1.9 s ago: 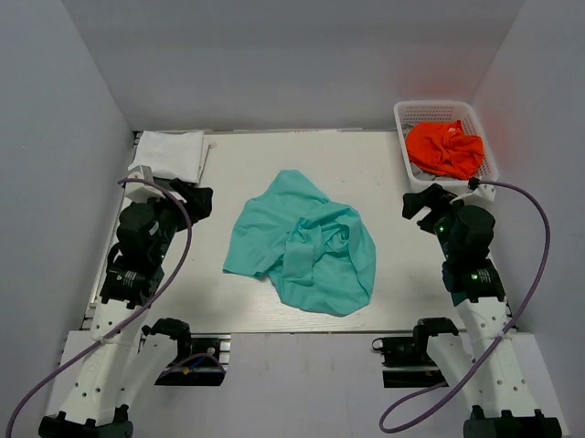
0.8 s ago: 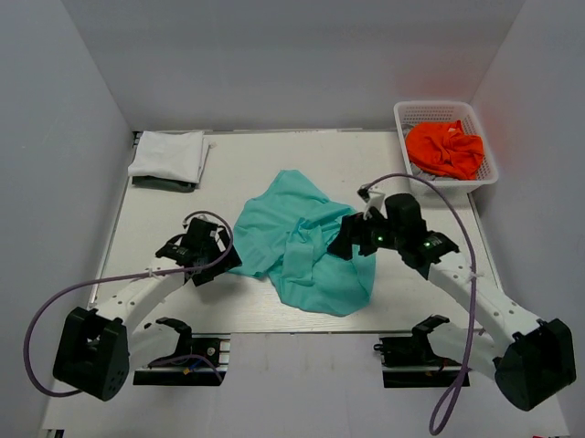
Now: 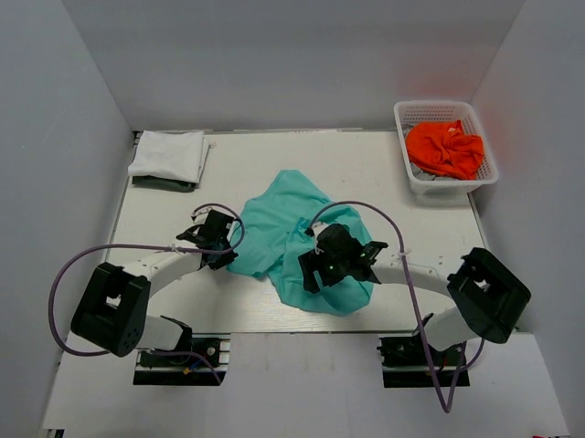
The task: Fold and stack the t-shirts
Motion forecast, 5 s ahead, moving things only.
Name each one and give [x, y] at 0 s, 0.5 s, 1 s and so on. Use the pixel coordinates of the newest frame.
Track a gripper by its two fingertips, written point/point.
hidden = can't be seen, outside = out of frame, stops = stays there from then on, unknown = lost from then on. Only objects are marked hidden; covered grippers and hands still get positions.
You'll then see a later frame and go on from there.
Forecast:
teal t-shirt: [303, 246] [303, 246] [303, 247] [300, 234] [295, 210] [291, 222] [287, 235] [284, 244] [281, 217] stops
robot's left gripper: [229, 261]/[229, 261] [230, 264]/[230, 264] [228, 267]/[228, 267] [227, 224]/[227, 224] [187, 148]/[187, 148] [99, 116]/[99, 116] [148, 102]/[148, 102] [233, 130]/[233, 130] [223, 130]/[247, 120] [218, 166]/[245, 154] [221, 268]/[246, 255]
robot's right gripper: [304, 287]/[325, 276] [298, 279]/[312, 272] [303, 272]/[303, 272] [338, 233]/[338, 233] [407, 180]/[407, 180] [469, 164]/[469, 164] [450, 159]/[450, 159] [387, 166]/[387, 166] [359, 148]/[372, 150] [357, 185]/[386, 189] [366, 265]/[390, 271]

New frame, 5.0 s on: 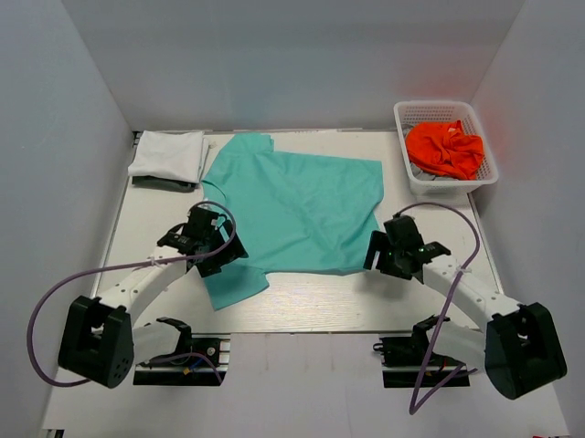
robot's right gripper: [366, 265]/[390, 271] [369, 262]/[369, 262] [355, 242]/[355, 242] [324, 225]/[338, 224] [339, 231]/[366, 232] [365, 257]/[389, 261] [370, 255]/[370, 255] [347, 214]/[347, 214] [302, 216]/[322, 213] [333, 209]/[354, 209] [318, 228]/[336, 224]

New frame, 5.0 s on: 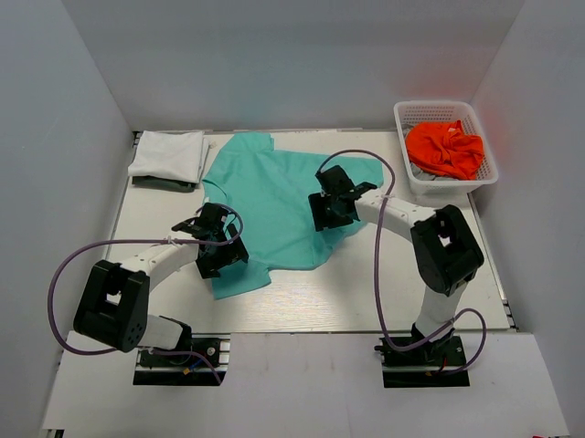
teal t-shirt: [278, 210] [279, 210] [297, 216] [298, 223] [298, 226] [293, 218] [290, 214] [290, 214] [290, 214] [291, 214] [294, 217]
robot's left gripper: [220, 274]/[245, 261] [219, 274]/[244, 261] [229, 272]/[229, 272] [222, 280]/[222, 280] [210, 266]/[236, 250] [220, 252]/[246, 238] [219, 262]/[245, 248] stops
robot's right gripper: [317, 228]/[335, 224] [329, 229]/[329, 229] [373, 257]/[381, 258] [379, 275]/[391, 279] [372, 273]/[385, 276] [355, 231]/[370, 234] [381, 252]/[394, 257] [384, 250]/[395, 254] [386, 244]/[391, 247] [391, 243]/[391, 243] [392, 244]/[407, 250]

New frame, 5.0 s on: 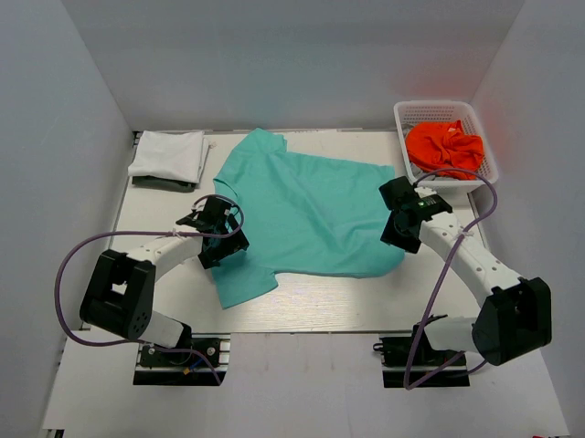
robot's left gripper: [218, 263]/[243, 249] [215, 267]/[240, 252] [201, 285]/[227, 267] [206, 321]/[232, 302] [209, 321]/[230, 305] [209, 315]/[231, 299] [210, 309]/[234, 292] [209, 269]/[236, 253] [223, 263]/[248, 250] stops
robot's right gripper: [391, 243]/[406, 248] [386, 245]/[407, 252] [387, 261]/[406, 270] [376, 268]/[392, 276] [384, 266]/[384, 266] [348, 227]/[348, 227] [309, 225]/[320, 225] [342, 232]/[370, 239] [359, 236]/[377, 248] [358, 237]/[364, 242] [372, 240]/[372, 240]

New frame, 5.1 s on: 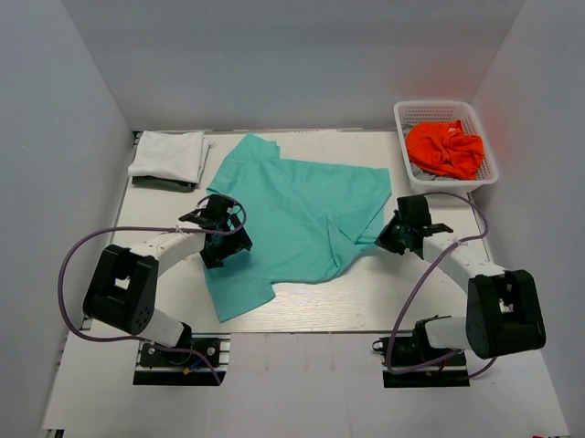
teal t-shirt: [287, 221] [297, 231] [301, 236] [301, 236] [299, 232] [281, 210] [279, 207] [279, 208] [281, 211] stops
robot's left gripper: [221, 265]/[246, 252] [221, 266]/[246, 251] [221, 265]/[246, 251] [222, 251]/[248, 239] [248, 200]/[273, 191] [224, 183]/[247, 173] [229, 181]/[253, 171] [258, 190]/[282, 181] [249, 194]/[273, 184] [247, 196]/[270, 185] [253, 194]/[277, 186]
robot's right gripper: [378, 242]/[378, 242] [409, 255]/[409, 255] [411, 249]/[431, 264] [387, 235]/[410, 248] [369, 216]/[392, 226] [353, 175]/[376, 182] [326, 188]/[351, 187] [342, 231]/[347, 231] [377, 259]/[383, 262] [375, 254]/[399, 265] [344, 217]/[370, 224]

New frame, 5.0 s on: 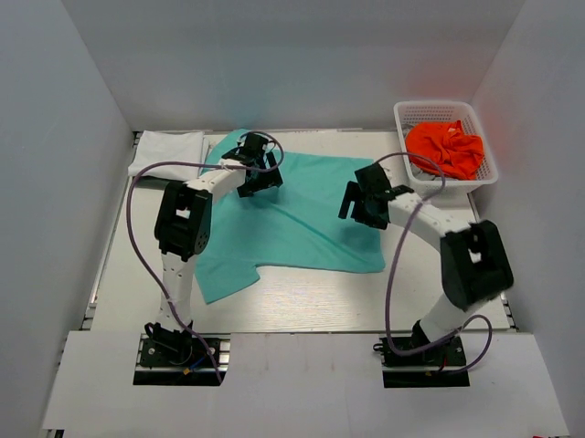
teal t-shirt: [282, 213] [284, 211] [297, 201] [297, 201] [297, 201] [297, 201] [297, 201] [297, 202] [299, 207] [303, 217] [301, 214]
robot's left gripper: [253, 194]/[277, 186] [261, 184]/[285, 179] [273, 169]/[297, 167] [249, 198]/[277, 193] [217, 300]/[244, 287] [233, 296]/[246, 289] [241, 286]/[241, 286] [238, 290]/[238, 290] [235, 301]/[235, 301] [244, 290]/[244, 290] [250, 233]/[250, 233]
robot's right gripper: [344, 217]/[370, 224] [345, 191]/[367, 200] [356, 178]/[379, 184] [372, 184]/[399, 190] [380, 219]/[405, 232] [385, 236]/[409, 251] [389, 247]/[406, 258] [388, 240]/[402, 251] [395, 254]/[395, 254] [395, 261]/[395, 261] [394, 234]/[394, 234]

